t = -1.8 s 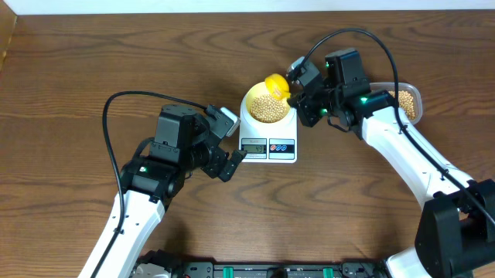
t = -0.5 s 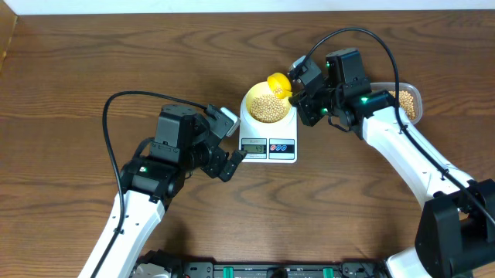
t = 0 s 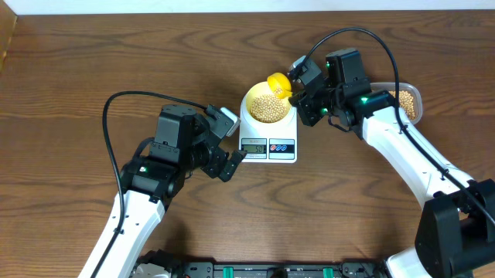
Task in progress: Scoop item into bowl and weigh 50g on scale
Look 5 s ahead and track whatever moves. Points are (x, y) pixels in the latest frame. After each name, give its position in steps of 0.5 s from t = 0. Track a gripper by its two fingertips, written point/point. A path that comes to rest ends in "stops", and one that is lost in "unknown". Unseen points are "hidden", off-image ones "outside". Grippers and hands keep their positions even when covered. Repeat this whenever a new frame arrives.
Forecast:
yellow measuring scoop: (285, 90) (285, 90) (287, 90) (309, 83) (357, 88) (402, 94) (409, 92) (409, 92) (408, 95) (405, 98) hidden
robot's right gripper: (292, 100)/(292, 100) (292, 100)/(292, 100) (290, 100)/(290, 100) (308, 91)/(308, 91) (354, 92)/(354, 92) (395, 107)/(395, 107) (404, 102)/(404, 102) (402, 108)/(402, 108) (402, 110)/(402, 110) (400, 114)/(400, 114) (399, 114)/(399, 114)

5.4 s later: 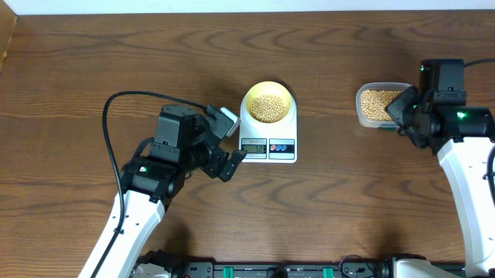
robot's right gripper: (401, 112)/(401, 112) (390, 99)/(390, 99) (379, 104)/(381, 107) (373, 96)/(386, 122) (371, 97)/(389, 130) (379, 105)/(400, 139) (386, 108)/(411, 141) (371, 117)/(411, 130) (378, 122)/(422, 125) stops

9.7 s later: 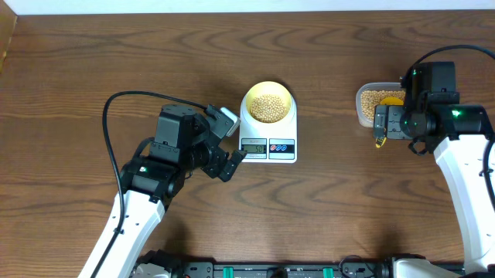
robot's left gripper: (216, 128)/(245, 153) (216, 128)/(245, 153) (216, 128)/(245, 153) (216, 128)/(245, 153) (216, 128)/(245, 153) (216, 128)/(245, 153) (216, 128)/(245, 153) (216, 128)/(245, 153) (216, 128)/(245, 153) (216, 130)/(245, 155) (212, 140)/(244, 157)

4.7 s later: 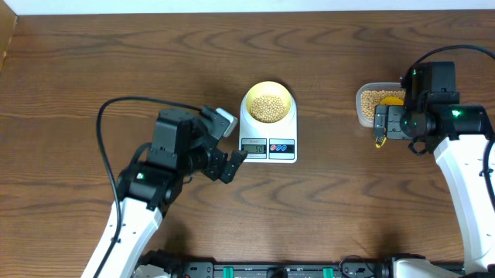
robot's left gripper: (214, 132)/(245, 153) (210, 150)/(242, 166) (206, 154)/(238, 171) (185, 145)/(222, 160) (163, 148)/(201, 156) (160, 154)/(195, 156) (156, 157)/(192, 156) (162, 154)/(200, 160) stops

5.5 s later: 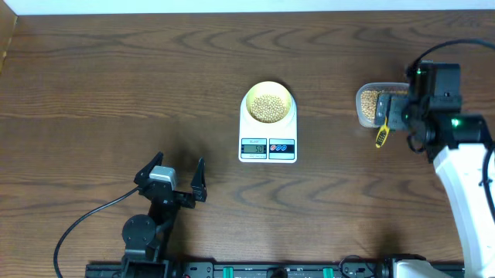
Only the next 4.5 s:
robot's right gripper: (381, 101)/(426, 104) (374, 101)/(415, 103) (377, 132)/(418, 136) (379, 146)/(419, 153) (385, 151)/(427, 159) (379, 153)/(425, 155) stops

